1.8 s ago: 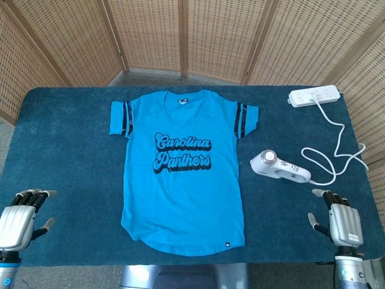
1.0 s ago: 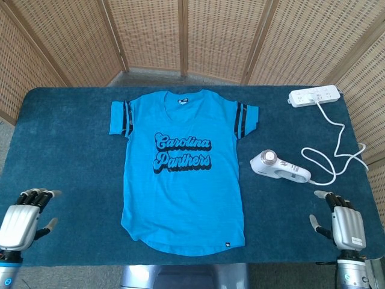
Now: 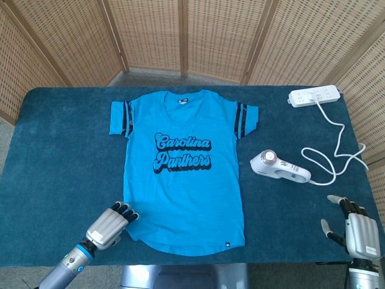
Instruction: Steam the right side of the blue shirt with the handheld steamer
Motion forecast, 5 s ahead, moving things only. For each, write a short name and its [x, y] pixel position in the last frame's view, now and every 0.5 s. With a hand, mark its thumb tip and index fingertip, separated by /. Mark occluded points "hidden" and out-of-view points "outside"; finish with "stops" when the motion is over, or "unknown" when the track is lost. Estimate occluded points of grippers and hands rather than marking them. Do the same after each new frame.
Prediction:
left robot hand: [120, 238]/[138, 217] [130, 232]/[145, 213] [137, 227]/[148, 214] [140, 226]/[147, 215] [140, 227]/[148, 216] [141, 228]/[149, 217] [143, 229]/[150, 217] [143, 228]/[150, 217] [142, 226]/[150, 215] stops
right robot hand: [322, 220]/[327, 196] [327, 221]/[332, 198] [325, 217]/[331, 194] [306, 204]/[311, 179] [290, 187]/[294, 156] [285, 177]/[289, 141] [283, 177]/[288, 143] [287, 175]/[292, 141] [288, 172]/[292, 141] [288, 168]/[291, 141] [286, 165]/[287, 141]

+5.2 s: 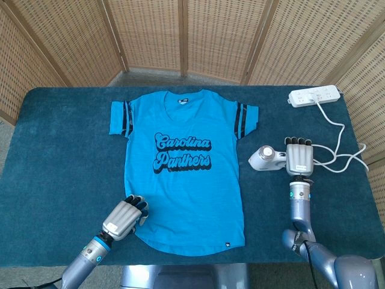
white handheld steamer: [277, 159] [277, 159] [276, 160] [271, 163] [258, 165] [241, 165] [222, 168] [203, 174] [203, 175] [222, 171] [238, 167]
right robot hand: [285, 164]/[286, 140] [285, 164]/[286, 144] [282, 165]/[282, 148] [277, 168]/[277, 150] [265, 169]/[266, 151] [250, 169]/[251, 149] [231, 172]/[231, 151] [211, 178]/[210, 158] [212, 178]/[211, 158] [229, 174]/[230, 155] [244, 171]/[246, 151]

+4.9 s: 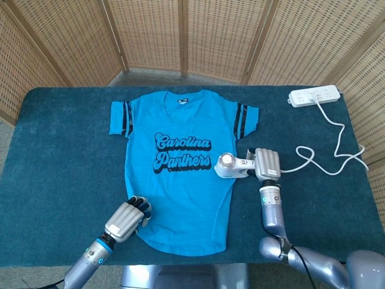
white handheld steamer: [241, 167] [225, 168] [215, 179] [228, 184] [242, 182] [219, 188] [216, 197] [233, 196] [233, 187] [218, 186] [209, 181]
right robot hand: [247, 171]/[249, 151] [232, 172]/[233, 152] [222, 182]/[222, 162] [236, 187]/[235, 168] [250, 186]/[250, 166] [227, 191]/[225, 171] [224, 200]/[222, 179] [241, 199]/[240, 179] [242, 190]/[240, 170] [226, 188]/[224, 169] [217, 183]/[215, 164]

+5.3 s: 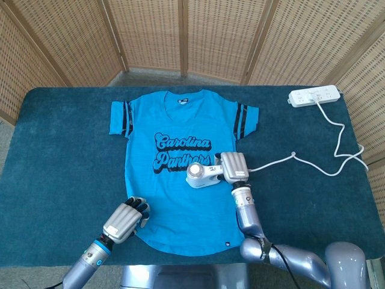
white handheld steamer: [210, 173] [210, 180] [208, 188] [214, 178] [216, 178] [206, 189] [213, 180] [219, 173] [213, 180] [217, 179] [238, 167]
right robot hand: [218, 176]/[216, 157] [218, 183]/[216, 164] [216, 190]/[214, 171] [222, 181]/[220, 162] [223, 181]/[222, 162] [214, 192]/[211, 173] [221, 183]/[219, 164] [226, 177]/[225, 158] [221, 184]/[218, 164] [225, 183]/[224, 163] [245, 171]/[246, 151]

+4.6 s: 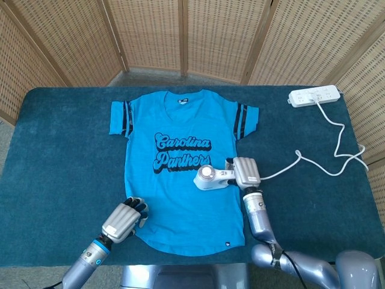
white handheld steamer: [221, 177] [242, 164] [259, 162] [272, 161] [274, 163] [276, 164] [277, 166] stops
left robot hand: [140, 227]/[147, 216] [140, 227]/[147, 216] [140, 227]/[148, 216] [140, 228]/[148, 216] [140, 228]/[147, 216] [141, 228]/[148, 216] [141, 228]/[148, 216] [141, 228]/[149, 217] [139, 229]/[147, 218] [133, 232]/[140, 217] [119, 229]/[122, 208]
right robot hand: [229, 181]/[227, 161] [250, 169]/[251, 149] [266, 167]/[268, 147] [278, 167]/[282, 147] [281, 168]/[284, 148] [283, 170]/[283, 143] [284, 173]/[286, 140] [284, 176]/[288, 141] [284, 180]/[289, 146] [289, 184]/[296, 148] [293, 187]/[300, 151]

